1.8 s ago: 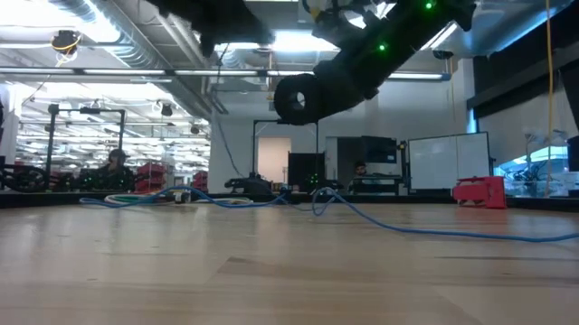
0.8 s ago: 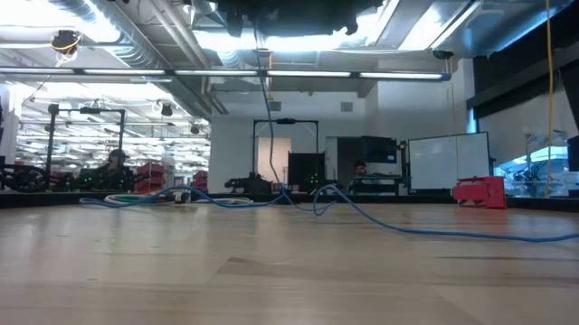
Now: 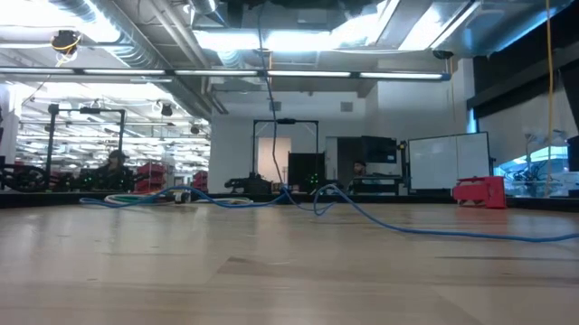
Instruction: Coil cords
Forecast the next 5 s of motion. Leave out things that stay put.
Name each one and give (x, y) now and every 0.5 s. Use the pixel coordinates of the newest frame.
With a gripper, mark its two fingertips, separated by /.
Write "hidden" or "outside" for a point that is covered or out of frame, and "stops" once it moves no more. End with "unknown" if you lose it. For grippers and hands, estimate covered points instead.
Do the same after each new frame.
blue cable: (337, 191) (344, 190) (337, 191) (337, 191) (336, 191) (333, 194) (323, 198) (316, 198) (318, 194) (327, 192) (351, 193)
black spool: (276, 3) hidden hidden hidden hidden hidden hidden (331, 59) (319, 71) (298, 58) hidden
robot's left gripper: outside (307, 11)/(307, 11) (304, 21)/(306, 16) (320, 22)/(324, 5) (336, 16)/(340, 7) (324, 60)/(325, 60) (294, 73)/(294, 73) (279, 60)/(279, 60) (286, 45)/(286, 44) (311, 28)/(312, 27) (313, 32)/(313, 31)
robot's right gripper: outside/(286, 0) outside outside outside outside outside outside (341, 52)/(341, 52) (330, 107)/(330, 107) (295, 82)/(295, 82) (284, 19)/(284, 19)

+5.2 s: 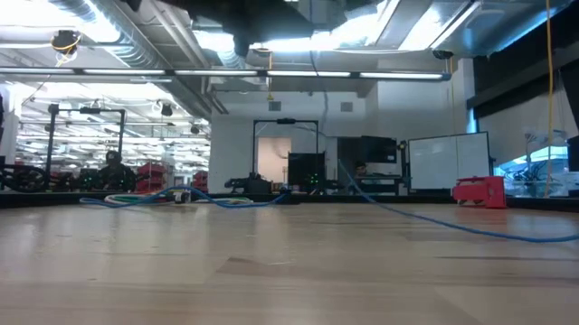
blue cable: (364, 193) (340, 181) (340, 181) (336, 182) (332, 184) (329, 185) (330, 194) (336, 219) (326, 212) (317, 204) (321, 205)
black spool: hidden hidden hidden hidden hidden hidden (299, 64) (291, 66) (294, 55) (307, 42) (315, 37)
robot's left gripper: (312, 33)/(313, 32) (312, 28)/(313, 25) (311, 34)/(315, 26) (313, 31)/(313, 31) (291, 57)/(291, 57) (259, 50)/(259, 50) (267, 32)/(267, 32) (269, 32)/(269, 32) (260, 82)/(262, 80) (275, 120)/(278, 122) (287, 182)/(288, 188)
robot's right gripper: outside outside outside outside outside (310, 36)/(310, 37) (308, 96)/(308, 96) (300, 90)/(300, 89) (300, 86)/(300, 86) (309, 60)/(309, 60) (314, 61)/(314, 61)

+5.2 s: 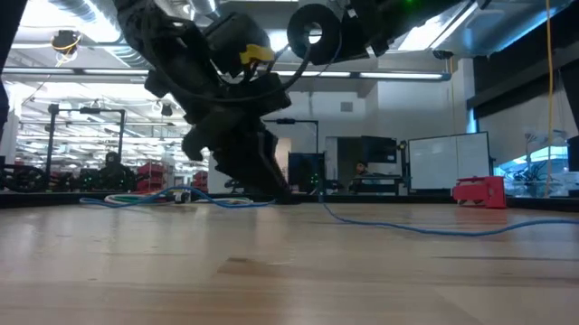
blue cable: (324, 205) (318, 205) (324, 201) (323, 201) (322, 201) (323, 201) (331, 199) (369, 192) (355, 196) (336, 209) (352, 207)
black spool: (316, 34) (317, 38) (317, 39) (317, 39) (317, 40) (317, 40) (323, 36) (349, 12) (375, 2) (368, 4) (354, 5)
robot's left gripper: (290, 196)/(286, 199) (257, 154)/(255, 153) (293, 145)/(294, 147) (298, 161)/(299, 163) (297, 162)/(297, 163) (296, 164)/(298, 167) (301, 166)/(301, 166) (274, 117)/(275, 117) (195, 89)/(195, 89) (194, 107)/(197, 108) (219, 69)/(221, 65)
robot's right gripper: (314, 61)/(314, 61) (316, 65)/(316, 65) (316, 65)/(316, 65) (316, 66)/(316, 66) (316, 66)/(316, 66) (316, 66)/(316, 66) (317, 68)/(317, 68) (344, 40)/(345, 40) (370, 22)/(370, 22) (364, 25)/(364, 26) (358, 28)/(358, 28)

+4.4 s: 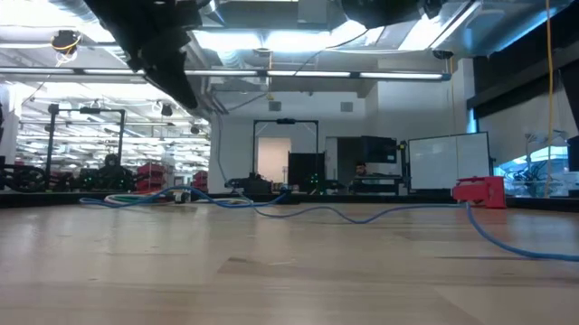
blue cable: (333, 209) (349, 208) (364, 206) (380, 204) (380, 204) (380, 204) (375, 197) (369, 187) (367, 182) stops
black spool: (371, 4) (357, 5) (343, 7) (329, 8) (329, 10) (328, 11) (331, 7) (334, 2) stops
robot's left gripper: (194, 105)/(196, 106) (198, 86)/(202, 82) (274, 27)/(277, 24) outside outside outside outside outside outside stops
robot's right gripper: (365, 26)/(365, 26) (362, 27)/(362, 27) (329, 21)/(329, 21) (318, 35)/(318, 35) (310, 37)/(310, 37) (310, 36)/(310, 37) (314, 36)/(315, 38) outside outside/(357, 5) outside outside

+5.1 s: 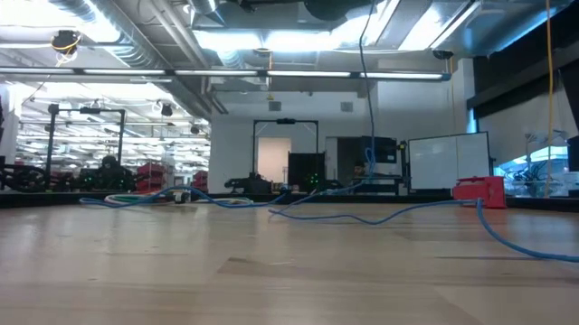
blue cable: (366, 181) (363, 180) (356, 187) (352, 192) (353, 187) (363, 196) (356, 190) (346, 204) (336, 212) (327, 210) (327, 210)
black spool: (332, 2) (335, 2) (340, 5) (341, 7) (336, 9) (326, 24) (324, 20) (334, 8) (335, 38) (324, 74) (315, 73)
robot's left gripper: outside outside (319, 12)/(321, 4) (342, 72)/(350, 71) (342, 80)/(350, 78) (346, 78)/(353, 76) (347, 82)/(347, 82) (317, 99)/(318, 99) (276, 76)/(276, 76) (282, 55)/(282, 55) (315, 40)/(315, 40)
robot's right gripper: outside outside outside outside outside (333, 12)/(334, 12) (332, 6)/(332, 6) outside (345, 8)/(345, 8) (327, 72)/(327, 72) (321, 67)/(321, 67)

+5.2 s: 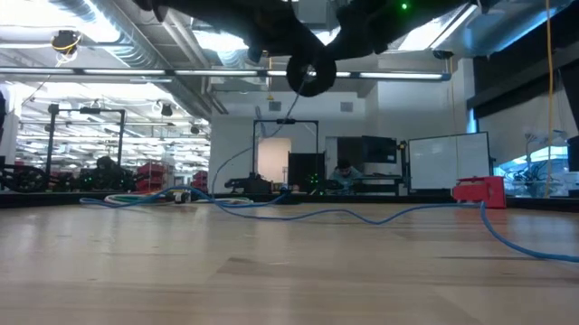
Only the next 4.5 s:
blue cable: (327, 210) (327, 211) (326, 212) (337, 214) (340, 215) stops
black spool: (311, 72) (305, 22) (309, 3) (317, 5) (320, 3) (323, 2) stops
robot's left gripper: (324, 48)/(325, 48) (329, 41)/(329, 41) (324, 52)/(326, 51) (297, 9)/(300, 1) (305, 64)/(305, 56) (322, 77)/(322, 65) (332, 81)/(332, 68) (328, 87)/(326, 73) (320, 92)/(316, 78) (329, 77)/(326, 61)
robot's right gripper: (318, 59)/(318, 59) (315, 13)/(315, 13) outside outside outside outside stops

